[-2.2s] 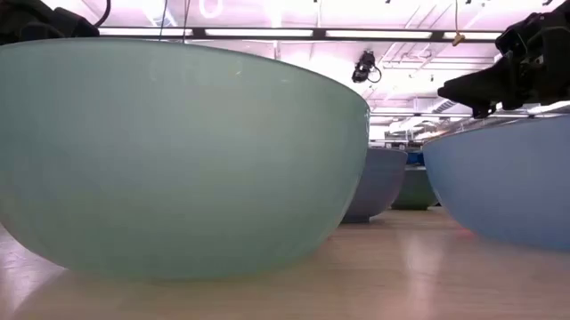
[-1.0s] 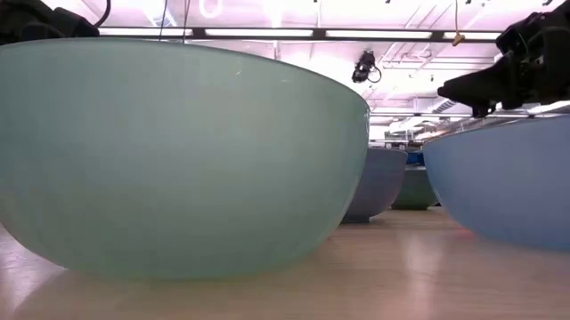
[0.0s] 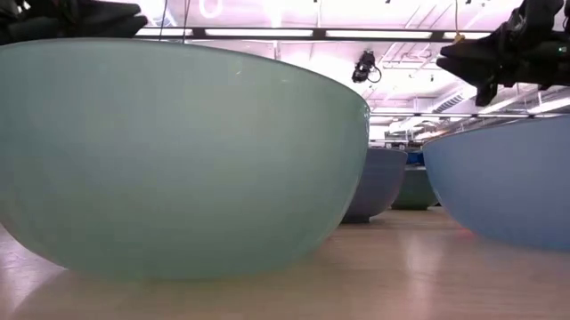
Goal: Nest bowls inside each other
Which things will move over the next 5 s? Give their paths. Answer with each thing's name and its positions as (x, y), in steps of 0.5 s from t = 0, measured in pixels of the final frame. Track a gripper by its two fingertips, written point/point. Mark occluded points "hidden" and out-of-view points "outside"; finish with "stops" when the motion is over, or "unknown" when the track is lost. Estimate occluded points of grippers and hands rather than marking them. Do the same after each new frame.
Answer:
pale green bowl: (176, 155) (176, 155) (176, 155) (176, 155) (176, 155) (176, 155) (176, 155) (176, 155) (176, 155) (171, 151) (85, 100)
robot's left gripper: (148, 20)/(142, 9) (160, 29)/(155, 18) (210, 51)/(209, 43) (207, 80)/(204, 73) (178, 62)/(170, 49) (172, 29)/outside (159, 50)/(137, 13) (143, 117)/(119, 91) (148, 127)/(131, 99) (141, 168)/(126, 146) (133, 157)/(132, 156)
robot's right gripper: (442, 56)/(440, 64) (447, 23)/(443, 33) (413, 41)/(409, 52) (421, 68)/(422, 78) (527, 40)/(527, 57) outside outside (506, 45)/(504, 72) outside/(472, 16) outside/(473, 14) outside/(475, 11)

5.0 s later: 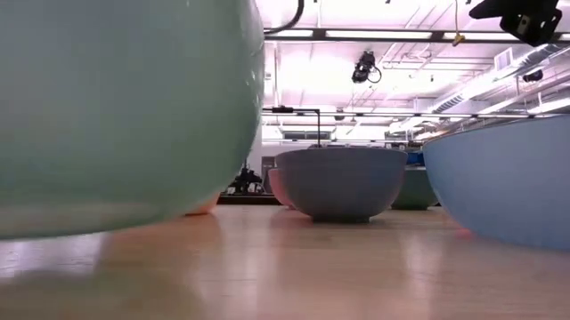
pale green bowl: (85, 100) (197, 58) (372, 30) (445, 41) (476, 46) (494, 90) (490, 164) stops
light blue bowl: (533, 181) (533, 181) (533, 181) (533, 181) (531, 181) (519, 181) (490, 182) stops
grey-purple bowl: (341, 183) (341, 183) (341, 183) (341, 183) (341, 183) (339, 183) (327, 184) stops
robot's left gripper: (133, 157)/(132, 156) (235, 96)/(234, 95) (348, 47)/(349, 47) (401, 65)/(401, 65) (420, 51)/(421, 51) (435, 88)/(435, 87) (430, 87)/(441, 76) (411, 1)/outside (283, 45)/(284, 42) (262, 43)/(263, 42) (262, 42)/(263, 41)
robot's right gripper: outside/(475, 11) outside/(475, 11) outside/(467, 6) outside outside outside outside outside/(446, 18) (439, 91)/(441, 103) (424, 113)/(428, 121) (430, 121)/(434, 128)

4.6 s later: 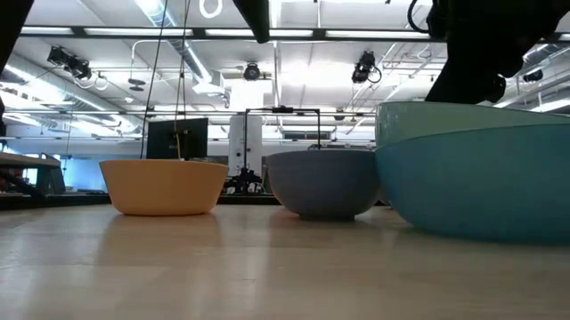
pale green bowl: (490, 164) (490, 164) (490, 164) (491, 155) (492, 149) (492, 153) stops
robot's left gripper: (262, 42)/(263, 41) (262, 42)/(263, 40) (261, 41)/(262, 40) (261, 39)/(261, 38) (261, 39)/(262, 38) (261, 39)/(262, 38) (261, 37)/(261, 36) outside (127, 37)/(126, 32) (90, 78)/(88, 76) (124, 121)/(122, 125)
robot's right gripper: (425, 115)/(428, 123) (436, 125)/(440, 132) (421, 105)/(424, 115) (389, 132)/(393, 139) (378, 90)/(380, 106) (436, 80)/(429, 110) (411, 24)/(405, 55) outside/(403, 7) (422, 37)/(424, 44) (473, 66)/(477, 70) (481, 74)/(485, 78)

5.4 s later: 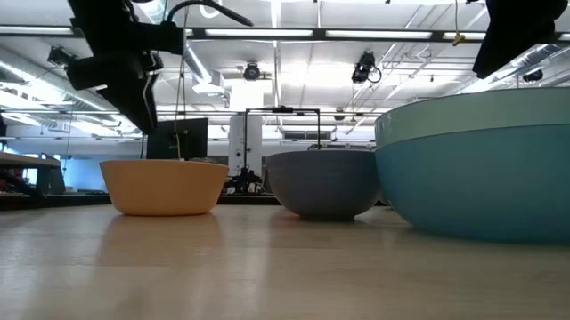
light orange bowl: (164, 187) (164, 187) (164, 187) (164, 187) (164, 187) (164, 187) (164, 187) (166, 185) (232, 111) (314, 20) (372, 27)
robot's left gripper: (157, 129)/(152, 133) (219, 108)/(215, 110) (276, 37)/(275, 33) (237, 103)/(236, 102) (187, 132)/(185, 128) (162, 153)/(157, 147) (156, 183)/(148, 183) (158, 197)/(158, 197) (199, 134)/(199, 134) outside (379, 22)/(379, 22)
robot's right gripper: (481, 74)/(484, 78) (476, 72)/(479, 76) (464, 60)/(465, 65) (468, 60)/(469, 66) (468, 60)/(469, 66) (471, 61)/(472, 66) (473, 60)/(474, 66) (473, 59)/(473, 65) (462, 57)/(463, 63) (449, 24)/(451, 31) outside

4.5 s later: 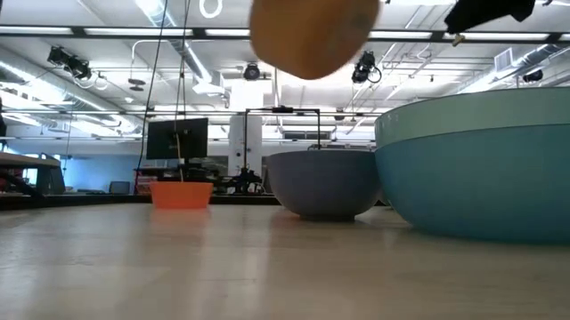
light orange bowl: (314, 20) (372, 27) (414, 43) (441, 78) (488, 132) stops
robot's left gripper: outside (379, 22)/(379, 22) outside (414, 19)/(415, 6) (404, 7)/outside (197, 59)/(188, 48) (104, 54)/(87, 47) (122, 3)/outside (131, 6)/(131, 2) stops
robot's right gripper: (449, 24)/(451, 31) outside outside outside outside outside outside (439, 61)/(443, 63) (409, 100)/(418, 105) (385, 139)/(398, 142) (390, 171)/(401, 170)

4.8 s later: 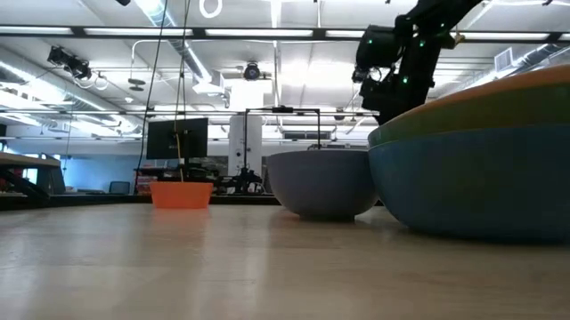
dark green bowl: hidden hidden hidden hidden hidden hidden (426, 31) (459, 67) (489, 82) (481, 124) (481, 124)
robot's left gripper: (132, 6)/(132, 2) (134, 4)/outside outside outside outside outside outside stops
robot's right gripper: (388, 162)/(399, 163) (391, 173)/(401, 172) (390, 173)/(399, 173) (396, 181)/(403, 180) (403, 186)/(406, 185) (398, 169)/(398, 169) (424, 13)/(424, 13) (465, 19)/(465, 19) outside/(504, 8) outside/(423, 10) (326, 78)/(325, 95)

